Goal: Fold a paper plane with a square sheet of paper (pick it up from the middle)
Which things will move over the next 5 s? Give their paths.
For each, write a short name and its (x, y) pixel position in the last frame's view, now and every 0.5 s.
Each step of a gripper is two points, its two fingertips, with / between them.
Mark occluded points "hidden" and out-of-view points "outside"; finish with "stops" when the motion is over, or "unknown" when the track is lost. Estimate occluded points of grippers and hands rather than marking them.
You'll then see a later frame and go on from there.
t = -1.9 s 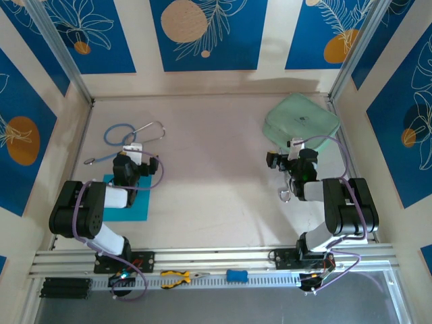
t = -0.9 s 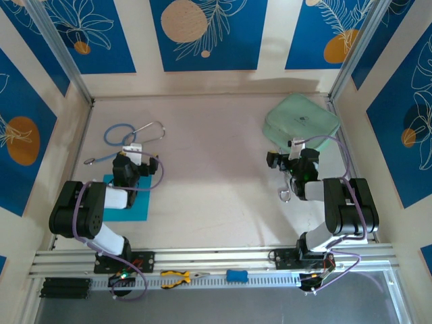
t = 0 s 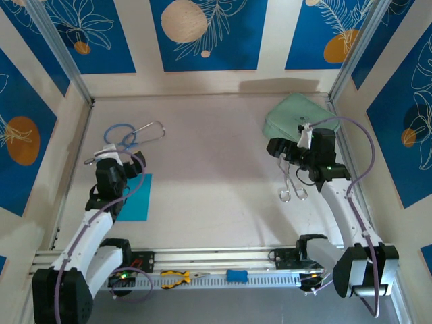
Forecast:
blue square sheet of paper: (124, 197) (124, 197) (124, 197) (124, 197) (124, 197) (134, 195) (151, 193) (161, 191) (161, 191) (161, 191) (168, 193)
robot's left gripper: (113, 161)/(136, 153) (122, 164)/(145, 158) (131, 162)/(150, 156) (139, 168)/(155, 163) (132, 185)/(148, 180) (135, 192)/(150, 185) (167, 187)/(180, 180) (152, 179)/(175, 175) (149, 184)/(171, 183) (151, 186)/(171, 188) (157, 190)/(175, 189)
robot's right gripper: (270, 144)/(290, 150) (266, 142)/(283, 150) (265, 145)/(283, 154) (248, 153)/(267, 158) (232, 160)/(251, 163) (235, 158)/(253, 164) (246, 160)/(264, 169) (235, 175)/(254, 179) (228, 186)/(245, 188) (224, 190)/(241, 191) (224, 190)/(242, 193)

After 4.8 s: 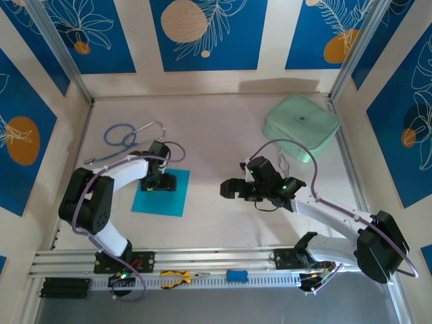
blue square sheet of paper: (161, 191) (177, 196) (177, 196) (177, 196) (177, 196) (177, 196) (177, 195) (178, 194) (184, 191) (189, 189) (197, 188)
robot's left gripper: (153, 189)/(171, 189) (167, 194)/(187, 193) (162, 190)/(186, 191) (164, 192)/(187, 194) (164, 192)/(187, 193) (165, 191)/(188, 192) (166, 191)/(187, 192) (167, 191)/(186, 192) (173, 192)/(186, 191) (181, 188)/(193, 186) (195, 182)/(205, 179)
robot's right gripper: (223, 190)/(240, 192) (228, 191)/(246, 196) (225, 193)/(242, 197) (222, 195)/(240, 198) (228, 193)/(246, 197) (228, 193)/(246, 198) (228, 193)/(246, 198) (228, 193)/(246, 198) (229, 194)/(247, 199) (234, 188)/(251, 194) (238, 187)/(256, 194)

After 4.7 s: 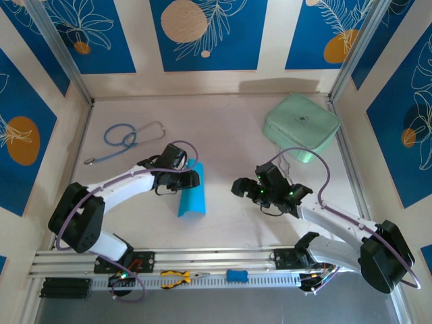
blue square sheet of paper: (192, 188) (201, 189) (210, 190) (216, 191) (216, 193) (216, 195) (212, 195) (210, 197) stops
robot's left gripper: (186, 185)/(197, 183) (201, 181)/(210, 178) (208, 184)/(215, 181) (205, 191)/(213, 188) (205, 194)/(213, 191) (205, 194)/(215, 190) (197, 190)/(209, 188) (195, 193)/(206, 191) stops
robot's right gripper: (236, 188)/(254, 195) (243, 187)/(260, 196) (241, 185)/(257, 194) (238, 189)/(255, 197) (235, 191)/(251, 200) (235, 191)/(251, 199) (233, 190)/(249, 198) (228, 194)/(244, 201) stops

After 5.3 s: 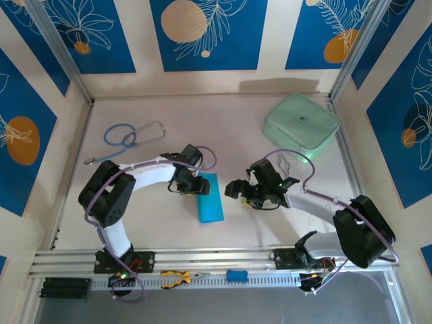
robot's right gripper: (227, 194)/(243, 201) (226, 196)/(239, 203) (225, 196)/(238, 202) (226, 196)/(238, 201) (229, 194)/(238, 199) (228, 195)/(238, 200) (228, 196)/(238, 201) (224, 199)/(231, 202) (229, 195)/(236, 198) stops

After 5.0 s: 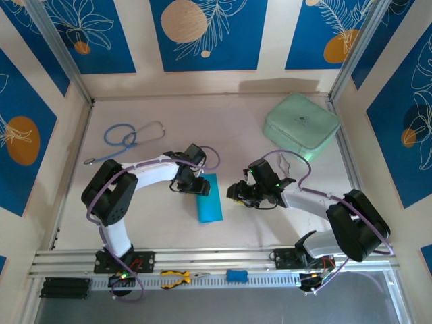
robot's right gripper: (228, 196)/(235, 200) (228, 197)/(235, 201) (226, 199)/(234, 202) (224, 200)/(229, 202) (226, 197)/(231, 199) (226, 197)/(231, 199) (226, 197)/(231, 200) (226, 198)/(231, 200) (225, 198)/(230, 200) (223, 200)/(225, 201) (223, 200)/(225, 201)

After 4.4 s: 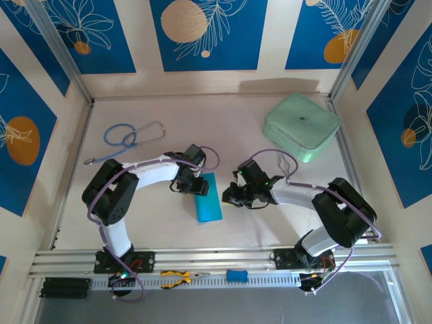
robot's left gripper: (191, 192)/(203, 194) (191, 192)/(203, 194) (192, 192)/(203, 194) (192, 192)/(202, 193) (191, 192)/(202, 194) (191, 192)/(202, 194) (191, 192)/(202, 194) (191, 192)/(202, 194) (187, 190)/(201, 191) (184, 180)/(193, 179) (206, 181)/(207, 181)
robot's right gripper: (223, 200)/(225, 201) (223, 200)/(225, 201) (223, 199)/(225, 200) (224, 199)/(226, 200) (224, 199)/(226, 200) (223, 198)/(225, 199) (218, 199)/(218, 199) (212, 199)/(212, 199) (212, 198)/(212, 198) (218, 193)/(219, 193) (219, 193)/(219, 193)

